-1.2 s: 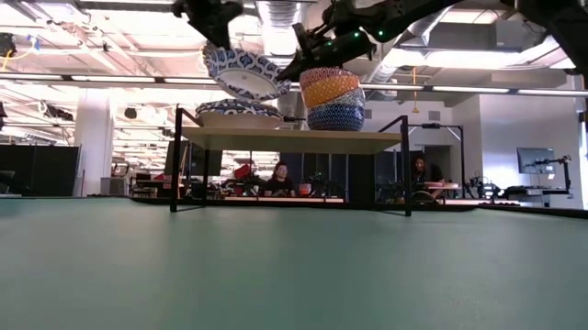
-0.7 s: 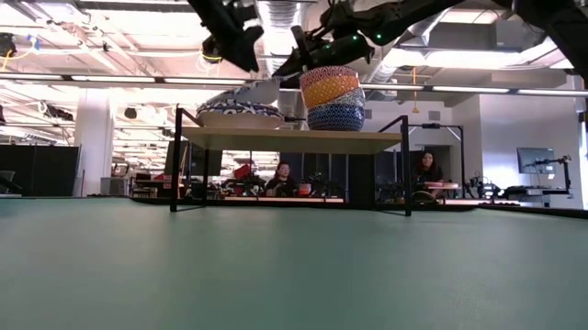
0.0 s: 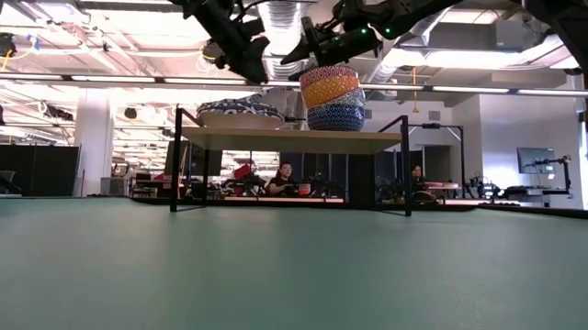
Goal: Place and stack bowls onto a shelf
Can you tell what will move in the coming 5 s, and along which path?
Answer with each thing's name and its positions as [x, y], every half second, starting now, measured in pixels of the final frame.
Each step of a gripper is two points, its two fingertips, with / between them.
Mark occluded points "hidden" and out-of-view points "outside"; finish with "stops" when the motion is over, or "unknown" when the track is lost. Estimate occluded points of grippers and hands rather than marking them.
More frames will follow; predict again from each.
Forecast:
robot's left gripper: [260, 82]/[267, 82] [256, 123]/[261, 124] [249, 131]/[254, 130] [257, 140]/[261, 138] [257, 129]/[260, 127] [265, 76]/[268, 72] [244, 12]/[244, 12] [162, 24]/[162, 24] [143, 47]/[143, 47] [150, 71]/[150, 71] [150, 76]/[150, 76]
robot's right gripper: [281, 61]/[289, 77] [303, 35]/[310, 51] [311, 35]/[319, 50] [326, 10]/[334, 26] [337, 5]/[346, 21] outside outside [416, 13]/[415, 14] [455, 16]/[455, 16] [471, 36]/[471, 36] [480, 48]/[479, 49]

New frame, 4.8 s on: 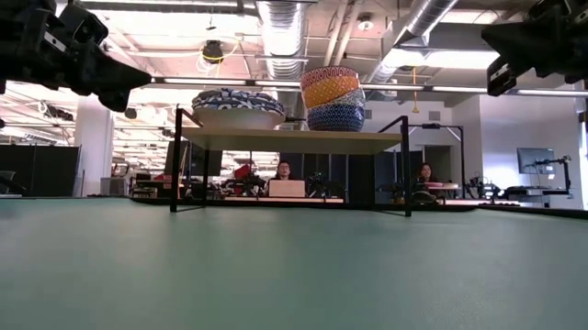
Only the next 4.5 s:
robot's left gripper: [149, 76]/[149, 76] [155, 79]/[155, 79] [152, 85]/[152, 85] [146, 99]/[146, 99] stops
robot's right gripper: [480, 33]/[480, 34] [483, 47]/[483, 47] [481, 72]/[481, 72] [480, 79]/[478, 81] stops

